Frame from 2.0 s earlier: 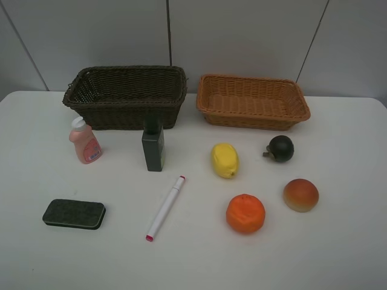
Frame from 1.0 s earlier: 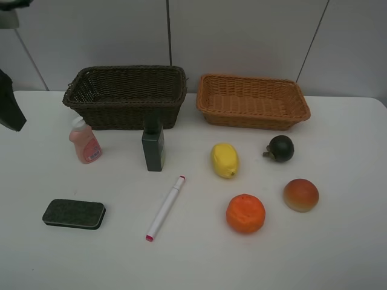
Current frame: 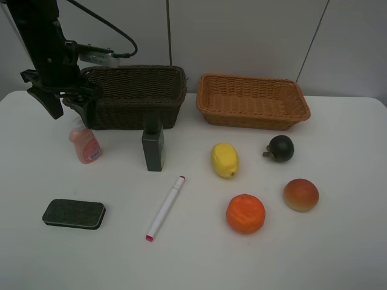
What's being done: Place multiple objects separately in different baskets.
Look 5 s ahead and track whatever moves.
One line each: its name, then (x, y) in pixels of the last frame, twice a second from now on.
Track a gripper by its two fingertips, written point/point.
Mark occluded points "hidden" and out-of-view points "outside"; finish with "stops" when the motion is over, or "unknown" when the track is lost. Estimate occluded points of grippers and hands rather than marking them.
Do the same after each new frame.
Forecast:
pink bottle with white cap: (86, 142) (86, 142) (85, 143) (90, 95) (96, 73) (106, 88) (110, 87) stops
left gripper: (57, 119)/(90, 128) (67, 131)/(99, 140) (73, 132)/(96, 144) (74, 83)/(100, 95) (83, 63)/(105, 71) (90, 72)/(112, 73) (86, 51)/(115, 47) (81, 53)/(117, 50) (111, 109)/(147, 109) (123, 130)/(158, 135) (138, 140)/(169, 145)

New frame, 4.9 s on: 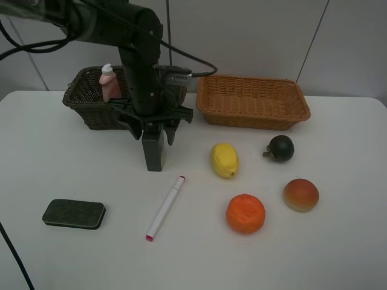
dark green rectangular bottle: (154, 144) (154, 145) (141, 66) (134, 65) (138, 79) (141, 84) (140, 83) (140, 83) hidden hidden (140, 83)
left gripper: (137, 140)/(171, 145) (143, 143)/(163, 148) (129, 62)/(148, 65) (123, 62)/(140, 65) (115, 73)/(141, 75) (109, 71)/(145, 72) (98, 102)/(140, 112) (108, 170)/(150, 193) (141, 206)/(178, 231) (156, 200)/(190, 223) (164, 201)/(191, 220)

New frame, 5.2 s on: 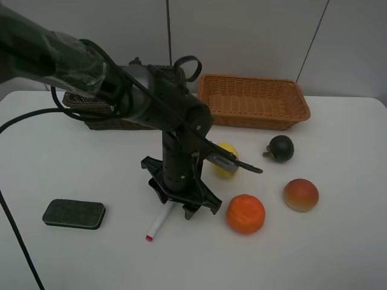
white marker with red ends: (167, 209) (173, 196) (165, 121) (150, 56) (152, 85) stops
left gripper: (164, 204)/(188, 220) (172, 190)/(185, 199) (162, 118)/(170, 124) (145, 53)/(152, 56) (138, 64)/(159, 66) (115, 87)/(145, 96) (82, 157)/(97, 171) (55, 211)/(43, 235) (77, 214)/(60, 236) (80, 213)/(68, 242) (78, 215)/(69, 244)

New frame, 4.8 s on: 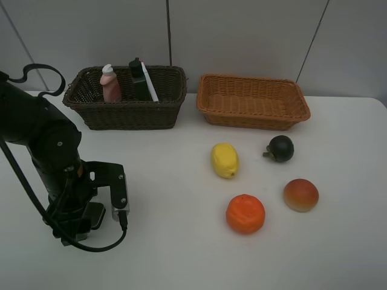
flat black board eraser: (74, 214) (74, 215) (104, 161) (127, 102) (117, 64) (119, 88) hidden hidden hidden hidden hidden
left gripper: (80, 214)/(69, 245) (77, 214)/(70, 240) (101, 158)/(108, 176) (120, 98)/(136, 107) (109, 61)/(124, 64) (100, 68)/(122, 68) (70, 44)/(108, 44) (8, 48)/(43, 47) outside outside outside

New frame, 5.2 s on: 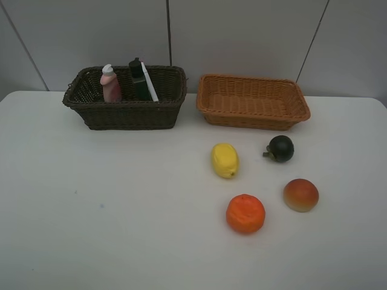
right gripper: outside outside outside outside outside outside (373, 151)/(385, 151) (306, 176)/(354, 173) (286, 191)/(328, 185) (284, 202)/(324, 193) (285, 209)/(320, 200)

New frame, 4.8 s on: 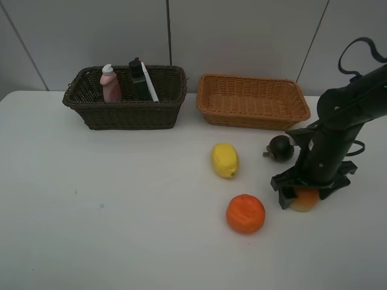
round golden-brown bun: (302, 196) (302, 189) (302, 123) (287, 89) (272, 92) stops
dark mangosteen: (281, 149) (281, 149) (281, 149) (281, 149) (281, 149) (281, 149) (281, 149) (281, 149) (282, 149) (283, 149) (288, 127)
right gripper: (284, 209)/(322, 199) (285, 202)/(318, 193) (284, 134)/(317, 128) (273, 98)/(300, 93) (268, 97)/(301, 93) (278, 91)/(317, 91) (274, 127)/(311, 127) (269, 158)/(305, 156) (268, 159)/(300, 156) (266, 160)/(295, 156) (268, 138)/(298, 134)

